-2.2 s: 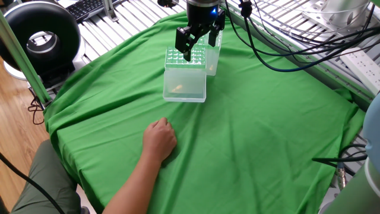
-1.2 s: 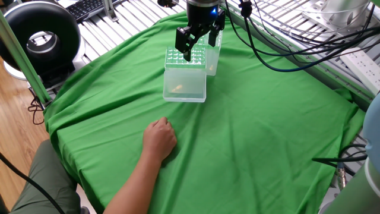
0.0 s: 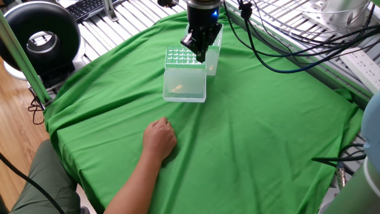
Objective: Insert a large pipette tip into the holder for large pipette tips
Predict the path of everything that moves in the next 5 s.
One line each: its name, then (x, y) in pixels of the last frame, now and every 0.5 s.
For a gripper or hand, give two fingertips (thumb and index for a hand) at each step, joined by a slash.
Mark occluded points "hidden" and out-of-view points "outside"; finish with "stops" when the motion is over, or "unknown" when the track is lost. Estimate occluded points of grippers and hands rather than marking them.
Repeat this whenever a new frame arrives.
gripper: (200, 61)/(200, 61) (206, 62)/(206, 62) (209, 60)/(209, 60) (210, 59)/(211, 59) (212, 56)/(212, 56) (204, 61)/(209, 56) (203, 61)/(210, 55) (212, 49)/(218, 42) (219, 41)/(223, 33) (222, 42)/(227, 35) (221, 42)/(227, 36)

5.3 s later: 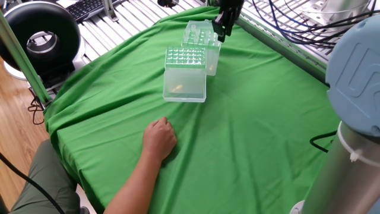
gripper: (219, 42)/(225, 36) (217, 42)/(222, 36) (218, 42)/(224, 37) (215, 42)/(222, 37) (212, 42)/(218, 37) (213, 43)/(219, 37) (213, 44)/(219, 39) (212, 45)/(218, 40) (212, 45)/(216, 42) (214, 43)/(215, 43) (215, 42)/(216, 42)

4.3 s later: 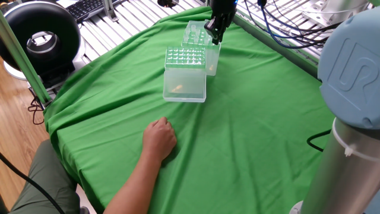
clear tip holder box with green grid: (185, 74) (185, 74) (185, 75) (185, 75) (185, 75) (185, 75) (185, 75) (185, 77) (182, 78) (176, 77) (174, 72)
large clear pipette tip: (214, 51) (214, 51) (216, 47) (218, 43) (219, 40) (220, 33) (221, 28) (220, 26) (217, 22) (217, 15) (206, 16)
human hand: (163, 118)/(157, 121) (163, 118)/(157, 121) (163, 118)/(157, 121) (163, 118)/(157, 121) (163, 118)/(157, 121) (169, 108)/(170, 112) (174, 98)/(181, 104) (173, 95)/(178, 104) (162, 95)/(168, 102) (153, 93)/(160, 98) (147, 86)/(155, 90)
gripper: (214, 44)/(216, 42) (215, 42)/(215, 42) (216, 40)/(216, 39) (218, 33)/(218, 33) (221, 24)/(221, 24) (222, 18)/(222, 17) (221, 12)/(222, 12) (217, 10)/(218, 10) (213, 7)/(213, 7) outside outside

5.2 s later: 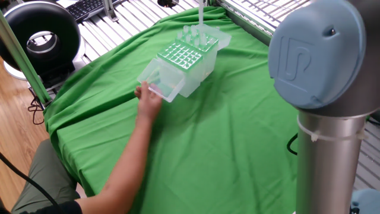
large clear pipette tip: (201, 16) (195, 21) (193, 27) (194, 30) (195, 33) (195, 33) (195, 33) (195, 34) (195, 37) (194, 53) (193, 66)
human hand: (144, 83)/(153, 86) (142, 83)/(149, 89) (142, 96)/(148, 97) (143, 96)/(148, 97) (143, 96)/(148, 96) (163, 92)/(170, 95) stops
gripper: outside (191, 4)/(192, 4) (190, 10)/(191, 9) (191, 14)/(192, 13) (193, 16)/(193, 16) (194, 15)/(194, 15) (193, 15)/(193, 15) (193, 18)/(193, 17) (193, 20)/(193, 20) (189, 25)/(193, 20) (188, 26)/(193, 21)

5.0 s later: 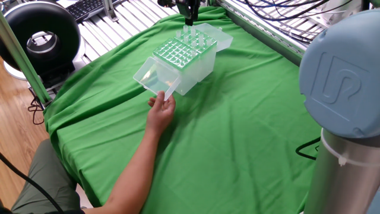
large clear pipette tip: (205, 52) (205, 52) (205, 52) (205, 52) (205, 52) (206, 53) (207, 53) (208, 54) (208, 55) (208, 53) (211, 46)
human hand: (161, 92)/(169, 95) (165, 93)/(173, 95) (184, 97)/(190, 97) (181, 95)/(187, 94) (188, 85)/(199, 78) (198, 74)/(217, 58) (198, 73)/(218, 57) stops
gripper: (188, 26)/(193, 21) (191, 23)/(195, 18) (197, 24)/(200, 18) (201, 29)/(205, 23) (201, 36)/(205, 29) (203, 41)/(207, 34) (206, 44)/(210, 38) (207, 46)/(210, 40) (207, 45)/(209, 41) (207, 43)/(208, 41) (210, 35)/(210, 35)

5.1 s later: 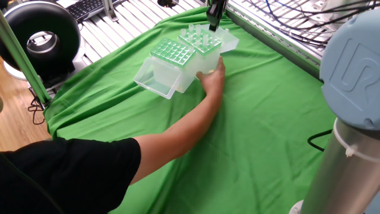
clear box stocked with pipette tips: (207, 51) (209, 52) (214, 54) (218, 57) (223, 60) stops
large clear pipette tip: (212, 44) (216, 34) (208, 30) (201, 25) (194, 21) (182, 27) (179, 32) (179, 35) stops
human hand: (198, 73)/(221, 57) (199, 74)/(223, 58) (191, 77)/(209, 69) (183, 80)/(195, 80) (175, 83)/(180, 91) (160, 90)/(171, 90) (158, 89)/(169, 90) stops
gripper: (211, 31)/(212, 31) (215, 17)/(215, 16) (216, 1)/(216, 1) outside outside (177, 8)/(177, 7) (175, 16)/(175, 16) (174, 18)/(175, 18) stops

